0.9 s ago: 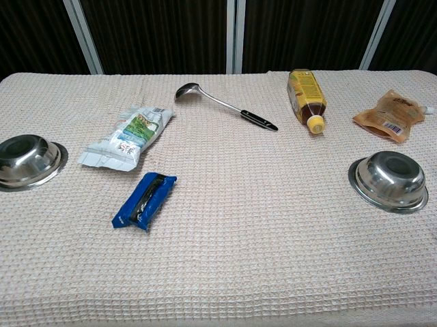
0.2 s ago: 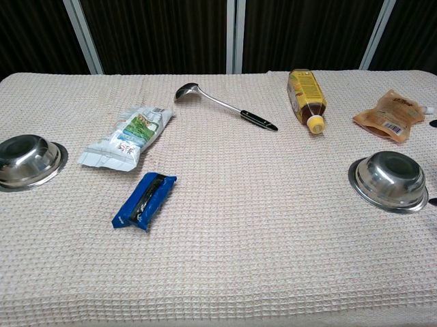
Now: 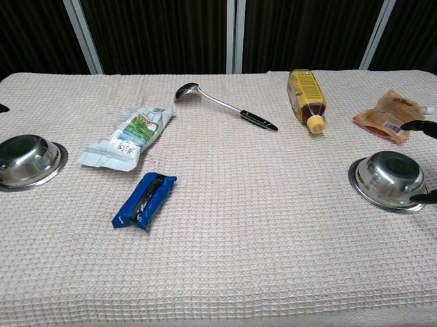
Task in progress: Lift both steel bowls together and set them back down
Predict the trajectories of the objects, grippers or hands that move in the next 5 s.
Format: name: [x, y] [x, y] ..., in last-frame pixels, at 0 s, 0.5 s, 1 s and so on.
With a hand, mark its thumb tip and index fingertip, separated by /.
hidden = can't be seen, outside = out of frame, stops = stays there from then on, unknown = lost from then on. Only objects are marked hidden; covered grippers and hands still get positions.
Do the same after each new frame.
steel bowl: [27, 162] [27, 162] [27, 164] [24, 158] [13, 52] [75, 21] [116, 22] [107, 11] [114, 25] [30, 87] [12, 127]
steel bowl: [389, 182] [389, 182] [388, 182] [384, 177] [362, 109] [275, 53] [191, 30] [187, 28] [161, 28] [265, 74] [349, 138]
left robot hand: [0, 176]/[9, 110] [1, 181]/[45, 121] [11, 185]/[50, 140] [15, 177]/[45, 134] [18, 66]/[16, 34] [83, 26]/[69, 0] [128, 22]/[111, 0] [121, 12]/[103, 0] [124, 28]/[109, 3] [27, 105]/[25, 56] [5, 145]/[22, 99]
right robot hand: [410, 199]/[401, 127] [394, 204]/[378, 139] [382, 203]/[367, 143] [371, 192]/[366, 149] [350, 116]/[356, 75] [276, 44]/[278, 18] [192, 9]/[196, 3] [191, 1]/[195, 0] [170, 4]/[170, 2] [260, 72]/[264, 39] [337, 148]/[337, 103]

